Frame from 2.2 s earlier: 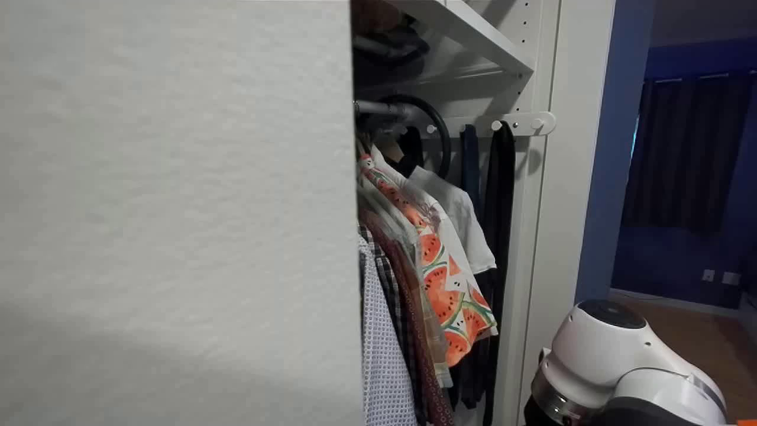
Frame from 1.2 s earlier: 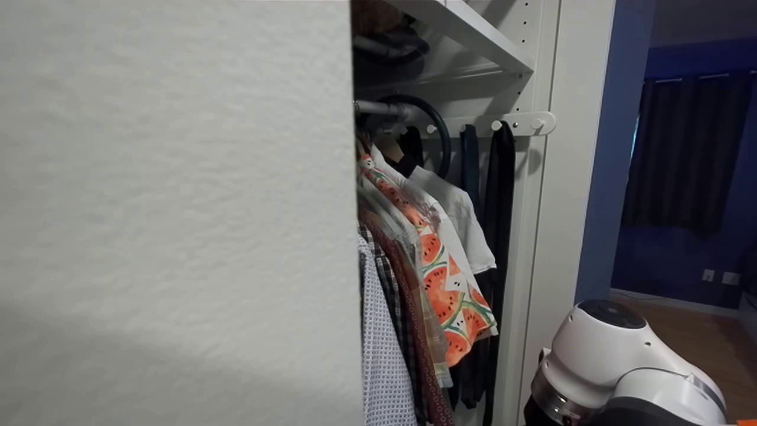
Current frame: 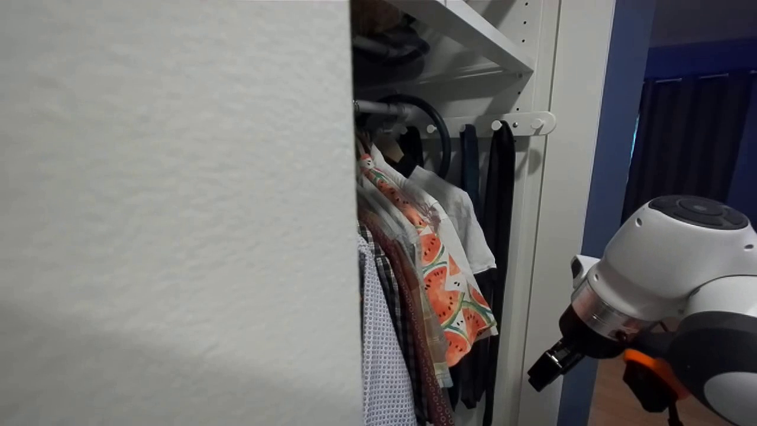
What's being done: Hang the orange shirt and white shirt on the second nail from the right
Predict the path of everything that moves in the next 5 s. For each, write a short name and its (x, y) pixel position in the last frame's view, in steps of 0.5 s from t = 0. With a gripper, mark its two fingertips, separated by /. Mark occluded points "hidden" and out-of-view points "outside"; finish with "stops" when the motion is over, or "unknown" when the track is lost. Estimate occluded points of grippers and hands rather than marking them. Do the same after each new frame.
gripper: (569, 359)/(536, 382) (550, 311)/(516, 323) (519, 233)/(489, 237) (477, 203)/(450, 207) (443, 195)/(416, 202) (422, 196)/(395, 205) (423, 181)/(396, 188) (418, 176)/(391, 183) (407, 178)/(380, 187) (391, 191)/(368, 200) (379, 195)/(369, 198)

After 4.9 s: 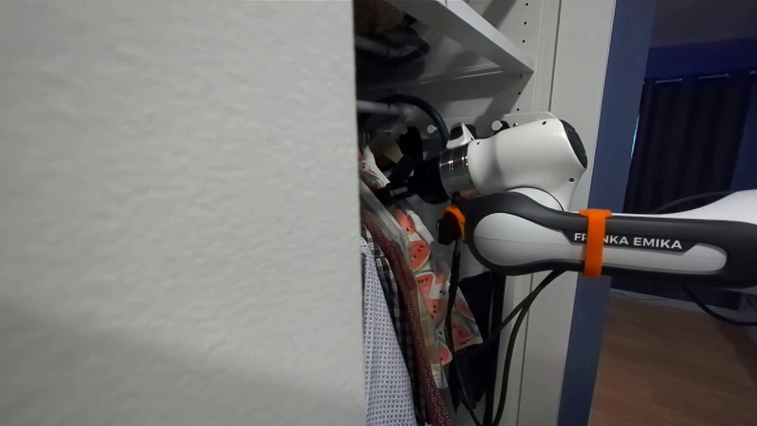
orange watermelon-print shirt on hanger: (414, 272) (413, 271) (413, 269) (413, 266) (422, 279) (454, 300) (491, 316) (512, 326) (521, 330) (531, 328) (540, 319)
white shirt on hanger: (423, 258) (423, 257) (422, 255) (423, 252) (432, 265) (464, 286) (500, 303) (520, 313) (529, 317) (538, 315) (547, 307)
gripper: (379, 195)/(368, 199) (378, 195)/(372, 197) (376, 194)/(371, 194) (378, 190)/(374, 190) (385, 199)/(384, 199) (414, 211)/(412, 211) (452, 234)/(451, 235) (487, 248)/(487, 248) (488, 258)/(488, 258) (506, 247)/(505, 247) (521, 234)/(521, 234)

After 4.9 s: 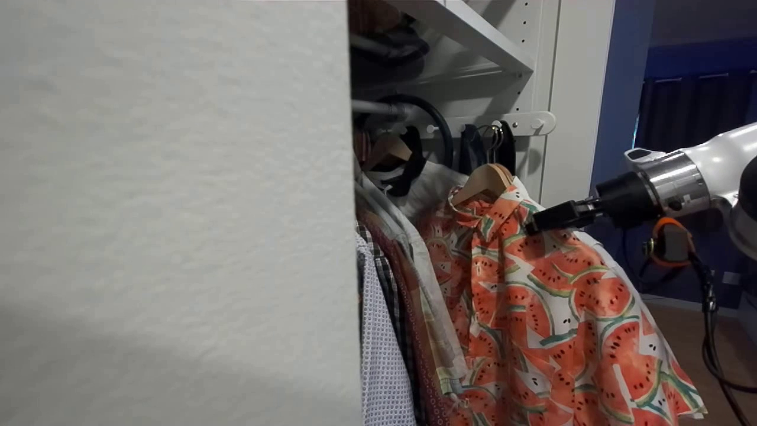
orange watermelon-print shirt on hanger: (539, 319) (543, 316) (541, 314) (537, 313) (534, 313) (532, 313) (531, 314) (532, 314) (531, 314) (522, 311) (522, 311)
white shirt on hanger: (546, 308) (550, 304) (549, 302) (544, 301) (541, 301) (539, 302) (539, 302) (540, 303) (539, 303) (531, 301) (531, 301)
gripper: (521, 235)/(520, 234) (523, 230)/(523, 230) (524, 227)/(524, 226) (520, 224)/(519, 223) (515, 221)/(514, 220) (513, 221)/(512, 220) (514, 223)/(513, 222) (521, 223)/(519, 220) (557, 200)/(547, 194) (616, 168)/(603, 160) (671, 141)/(664, 134)

